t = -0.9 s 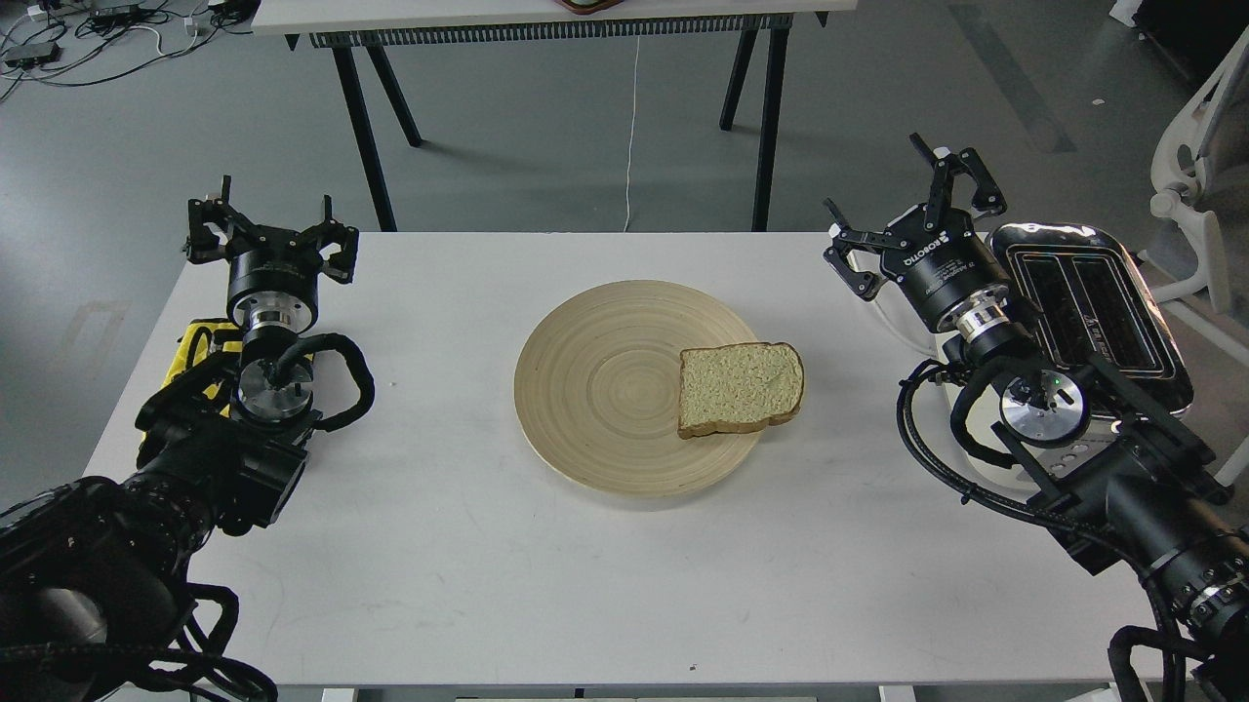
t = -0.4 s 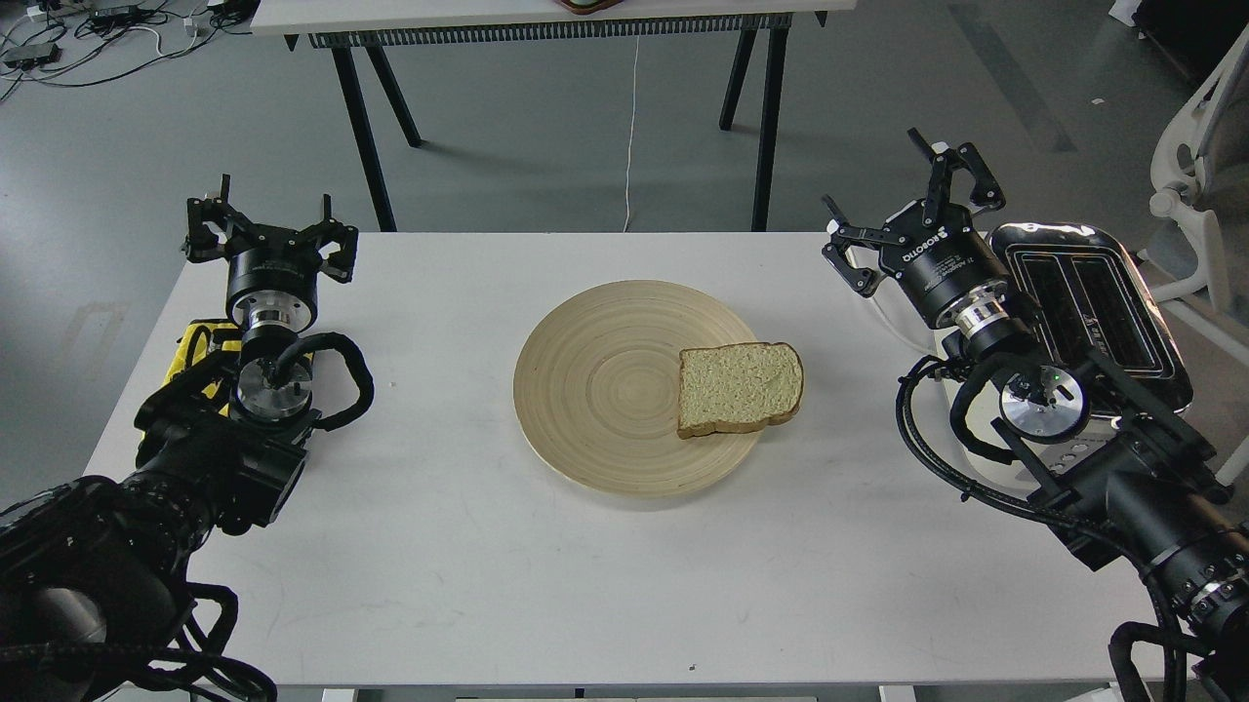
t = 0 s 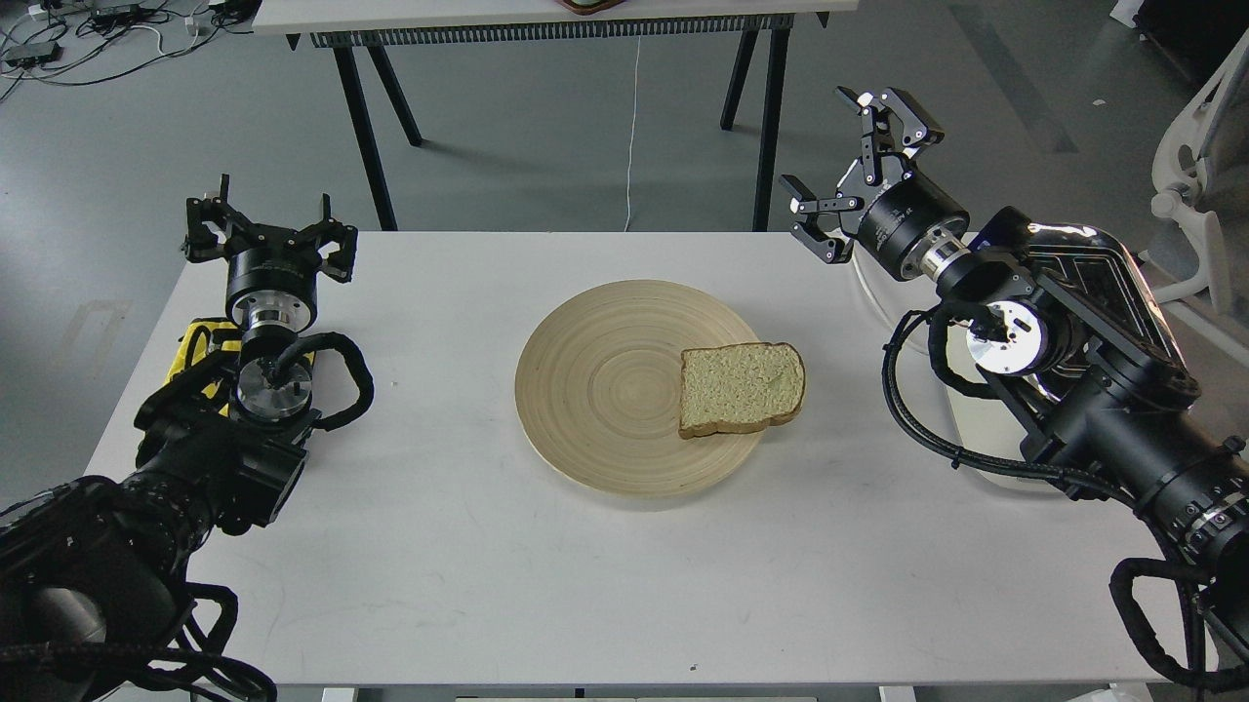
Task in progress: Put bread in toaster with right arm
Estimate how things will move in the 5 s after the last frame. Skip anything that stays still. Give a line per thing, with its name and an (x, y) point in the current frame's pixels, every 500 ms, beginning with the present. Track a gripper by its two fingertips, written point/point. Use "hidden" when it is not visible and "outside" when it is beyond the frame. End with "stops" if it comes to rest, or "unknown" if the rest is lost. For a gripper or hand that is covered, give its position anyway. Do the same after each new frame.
slice of bread: (740, 388) (740, 388) (740, 388) (740, 388) (740, 388) (740, 388) (736, 388) (724, 380) (739, 339) (884, 200) (1051, 164)
robot's right gripper: (842, 100)/(791, 178) (836, 200)/(840, 268) (812, 265)/(838, 320) (801, 322)/(836, 368) (796, 344)/(825, 378) (783, 356)/(804, 380) (785, 364)/(795, 376) (780, 356)/(786, 363) (759, 308)/(763, 314) (920, 138)/(922, 144) (1167, 95)/(1170, 101)

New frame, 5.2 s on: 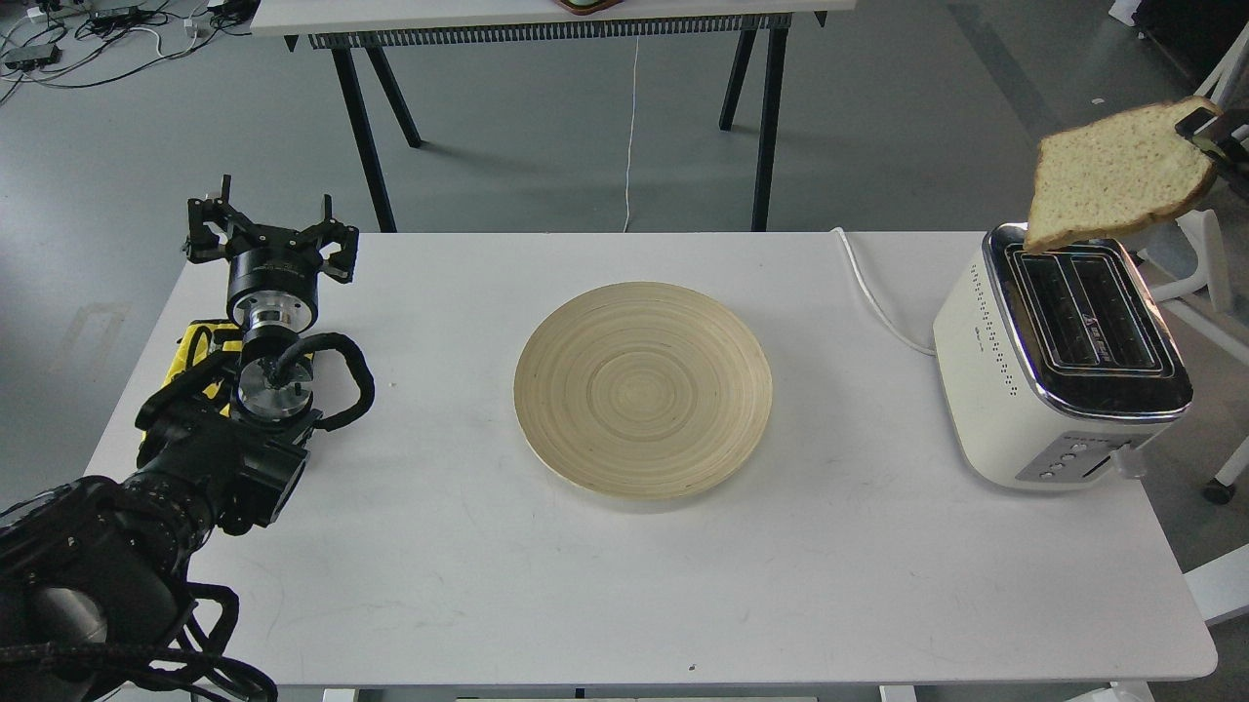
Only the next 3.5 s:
slice of bread: (1118, 174) (1163, 240) (1149, 273) (1124, 284) (1096, 292) (1075, 300) (1068, 312) hidden
robot's right gripper: (1200, 119)/(1203, 124) (1244, 189)/(1247, 193) (1234, 227)/(1238, 230) (1190, 240)/(1194, 243) (1140, 249)/(1146, 254) (1072, 242)/(1130, 285) (998, 200)/(1045, 252) (867, 141)/(873, 221)

